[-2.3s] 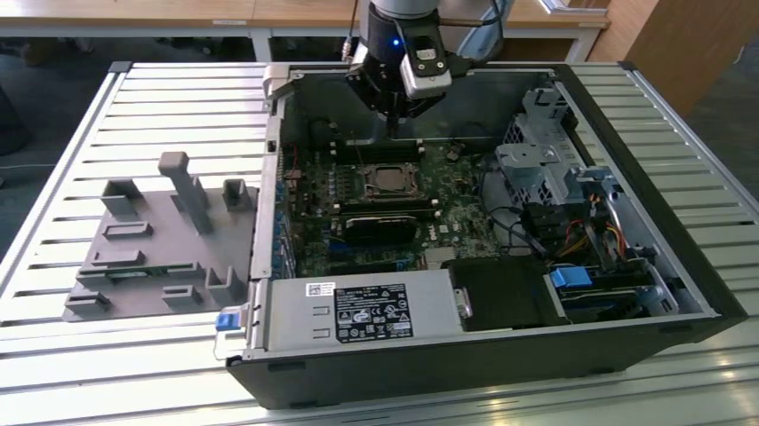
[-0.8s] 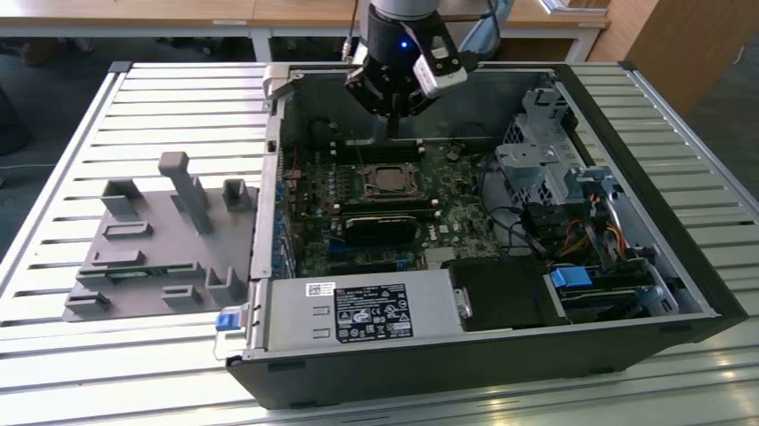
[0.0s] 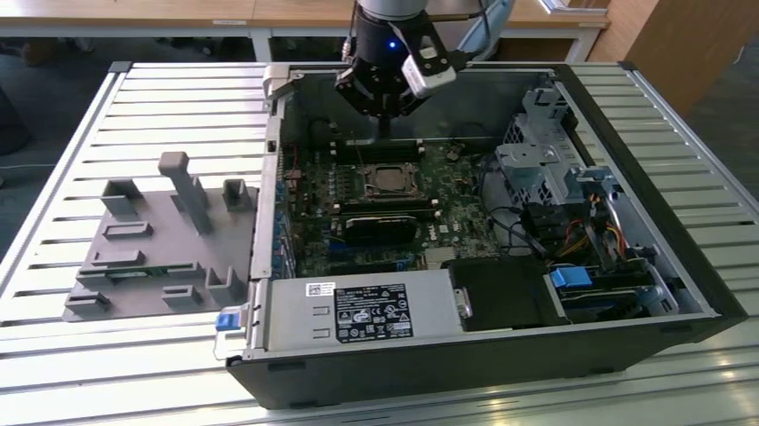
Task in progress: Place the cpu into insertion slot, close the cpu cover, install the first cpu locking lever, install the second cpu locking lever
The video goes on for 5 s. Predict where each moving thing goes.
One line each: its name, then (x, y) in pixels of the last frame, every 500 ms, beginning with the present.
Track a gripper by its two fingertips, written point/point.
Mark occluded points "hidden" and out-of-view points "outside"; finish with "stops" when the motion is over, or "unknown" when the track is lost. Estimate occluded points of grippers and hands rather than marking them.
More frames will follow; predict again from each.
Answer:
gripper: (387, 158)/(386, 158) (380, 159)/(380, 159) (378, 162)/(378, 162) (369, 165)/(369, 165) (364, 167)/(364, 167) (361, 169)/(361, 169) (356, 170)/(355, 170) (352, 169)/(351, 169) stops

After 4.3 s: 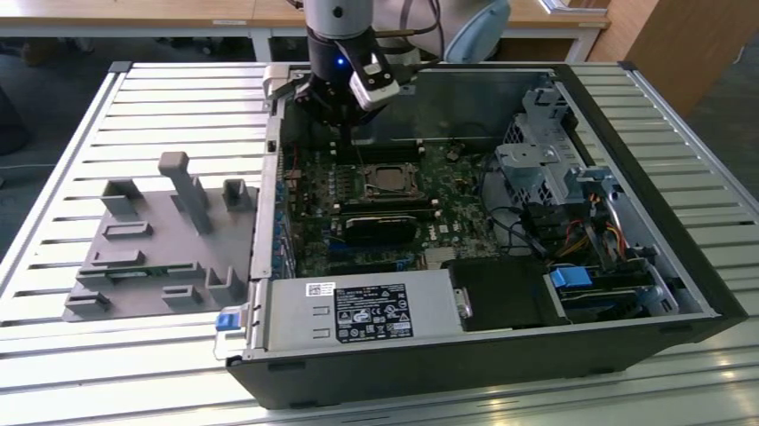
metal CPU locking lever: (359, 153) (359, 153) (361, 152) (363, 151) (366, 151) (374, 152) (384, 155) stops
gripper: (349, 167)/(349, 167) (349, 165)/(349, 165) (349, 165)/(349, 165) (350, 164)/(350, 164) (360, 163)/(360, 163) (371, 162)/(370, 162) (378, 162)/(378, 162) (378, 161)/(378, 161) (379, 160)/(378, 160) (381, 163)/(380, 163) (382, 166)/(382, 166)

